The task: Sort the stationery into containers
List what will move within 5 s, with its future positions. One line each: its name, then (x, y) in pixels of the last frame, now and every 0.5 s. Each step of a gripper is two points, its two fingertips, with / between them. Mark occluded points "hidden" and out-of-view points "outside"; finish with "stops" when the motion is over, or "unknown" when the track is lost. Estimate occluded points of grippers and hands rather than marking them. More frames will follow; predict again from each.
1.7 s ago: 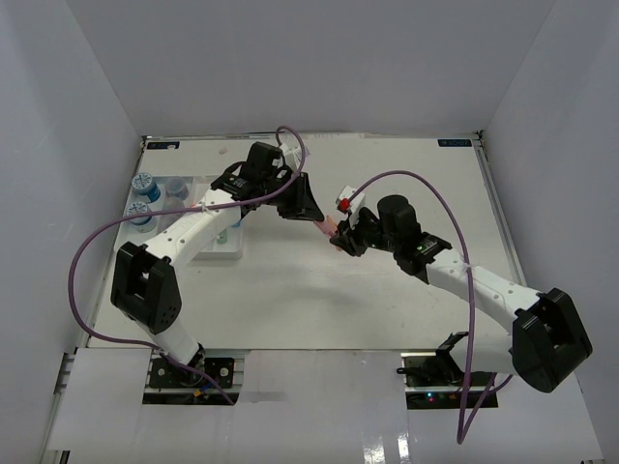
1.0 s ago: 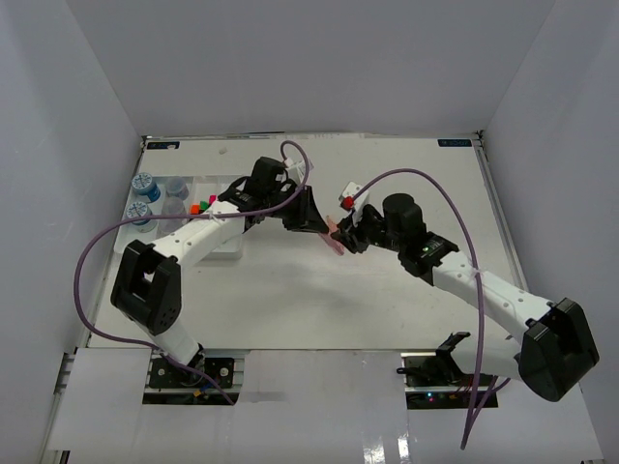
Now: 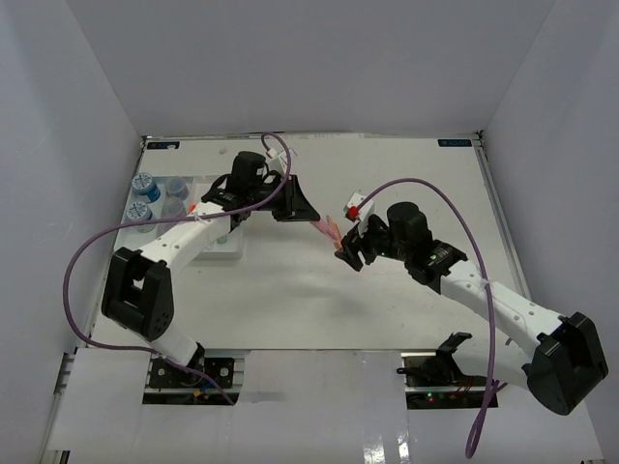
pink highlighter: (322, 228) (323, 224) (322, 223) (324, 223) (325, 224) (326, 224) (330, 235) (296, 211) (255, 195) (224, 188) (226, 196)
robot's left gripper: (316, 218)/(319, 217) (318, 213)/(320, 212) (317, 214)/(320, 213) (319, 214)/(322, 214) (323, 218)/(326, 218) (323, 215)/(326, 214) (324, 224)/(327, 223) (292, 194)/(296, 193) (223, 201)/(226, 198) (214, 185)/(217, 182) (217, 189)/(220, 185)
robot's right gripper: (335, 253)/(347, 234) (327, 244)/(336, 229) (327, 237)/(331, 230) (326, 239)/(330, 233) (330, 243)/(334, 237) (328, 240)/(332, 234) (320, 226)/(328, 213) (329, 252)/(343, 228) (336, 272)/(354, 245) stops

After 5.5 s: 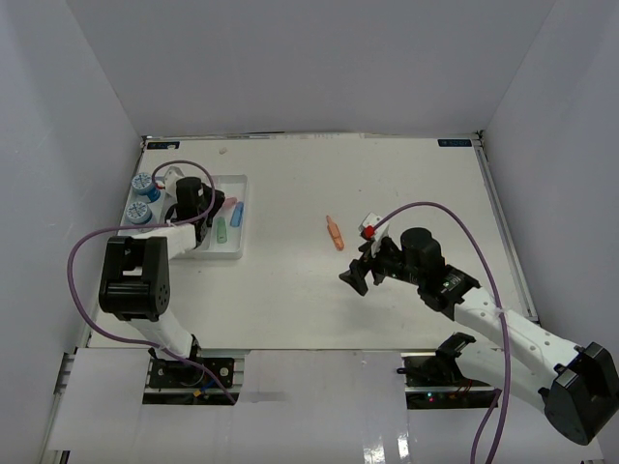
orange highlighter: (335, 233) (335, 233) (335, 233) hidden hidden hidden (327, 229) (313, 220) (307, 219) (341, 262) (380, 311)
robot's left gripper: (217, 198)/(221, 192) (203, 204)/(220, 186) (193, 218)/(219, 204) (202, 229)/(228, 217) (202, 229)/(228, 218) (209, 230)/(234, 219) (234, 224)/(253, 212) (265, 232)/(281, 218) (276, 219)/(290, 207) (280, 219)/(293, 208) (278, 225)/(292, 215)
robot's right gripper: (339, 274)/(357, 249) (340, 270)/(361, 249) (332, 247)/(354, 235) (332, 249)/(353, 241) (336, 246)/(349, 241) (338, 245)/(345, 243) (335, 243)/(341, 240) (321, 238)/(327, 234) (318, 238)/(324, 232) (317, 238)/(323, 232) (328, 242)/(334, 237)

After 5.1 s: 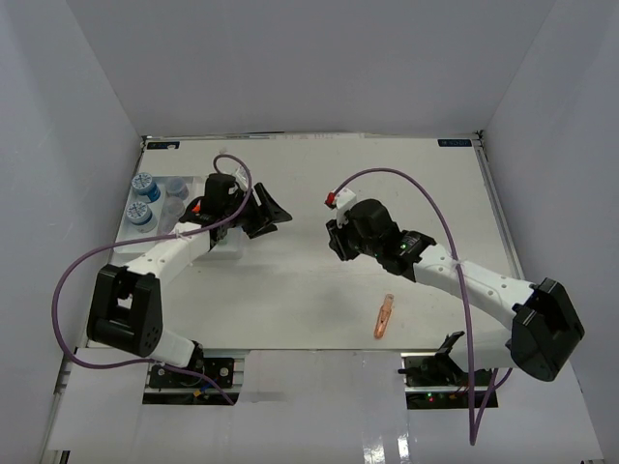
orange highlighter: (384, 316) (387, 317) (387, 317) (378, 308) (365, 294) (354, 281) (343, 270) (344, 270) hidden hidden hidden
robot's left gripper: (277, 227)/(291, 217) (264, 229)/(282, 224) (257, 246)/(275, 242) (257, 245)/(275, 242) (256, 245)/(274, 241) (255, 245)/(274, 242) (285, 253)/(305, 255) (309, 271)/(330, 276) (327, 276)/(347, 282) (333, 272)/(349, 278) (336, 274)/(343, 277)
robot's right gripper: (331, 244)/(338, 239) (377, 282)/(401, 280) (385, 294)/(402, 295) (389, 295)/(395, 296) (374, 280)/(380, 280) (349, 246)/(355, 247) (350, 245)/(365, 246) (382, 242)/(390, 241) (378, 242)/(385, 241) (384, 247)/(392, 246) (380, 249)/(388, 248)

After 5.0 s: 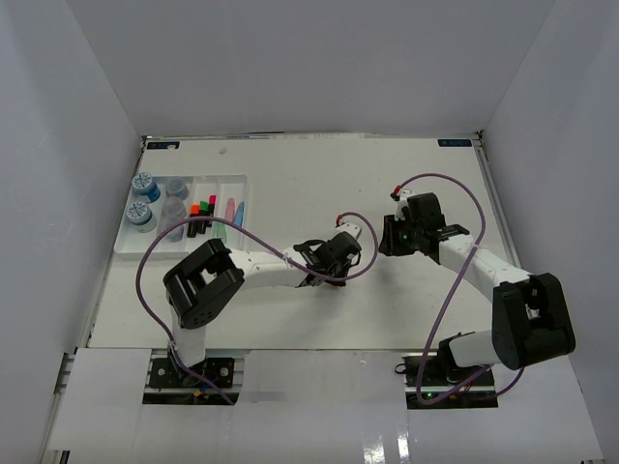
orange highlighter: hidden hidden hidden (336, 251) (340, 235) (339, 229) (338, 229) (337, 228) (335, 225) (328, 225) (327, 223)
robot's left gripper: (336, 274)/(343, 277) (325, 278)/(332, 281) (324, 269)/(331, 273) (329, 249)/(336, 253) (332, 232)/(339, 236) (332, 232)/(339, 236) (327, 240)/(335, 244) (326, 240)/(333, 244) (328, 234)/(335, 239) (320, 233)/(327, 239) (316, 229)/(323, 236)
robot's right gripper: (379, 249)/(387, 248) (373, 247)/(381, 246) (363, 242)/(371, 240) (356, 247)/(364, 245) (347, 243)/(353, 240) (338, 234)/(344, 231) (338, 229)/(343, 227) (337, 228)/(343, 226) (337, 228)/(342, 225) (344, 221)/(353, 217) (350, 200)/(362, 193)

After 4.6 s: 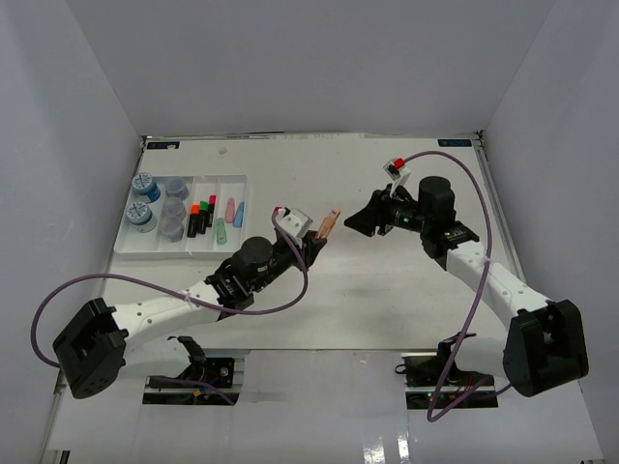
robot's right gripper: (345, 221)/(354, 216) (350, 199)/(362, 192) (335, 211)/(346, 206) (330, 213)/(338, 209) (328, 218)/(333, 215) (321, 223)/(329, 220) (322, 215)/(335, 209) (331, 212)/(342, 207) (333, 214)/(339, 211) (332, 218)/(335, 217) (330, 225)/(333, 223)

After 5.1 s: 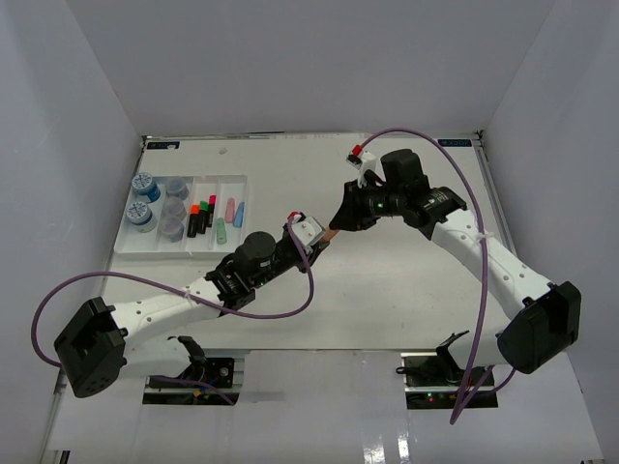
orange highlighter: (331, 233) (332, 234) (332, 234) (332, 234) (329, 239) (330, 241) (330, 239) (329, 237) (329, 236) (324, 235) (307, 234)
robot's left gripper: (324, 234)/(330, 242) (324, 236)/(329, 243) (322, 237)/(328, 244) (322, 237)/(328, 243) (318, 236)/(325, 244) (312, 210)/(334, 234) (307, 225)/(330, 250) (319, 222)/(339, 245) (318, 226)/(336, 244) (325, 233)/(332, 240) (303, 232)/(311, 236)
robot's right gripper: (330, 225)/(333, 224) (330, 227)/(333, 226) (328, 229)/(331, 227) (326, 229)/(329, 228) (324, 229)/(327, 228) (330, 233)/(333, 232) (332, 229)/(335, 228) (331, 228)/(334, 227) (330, 227)/(332, 225) (328, 227)/(336, 223) (354, 213)/(375, 206)

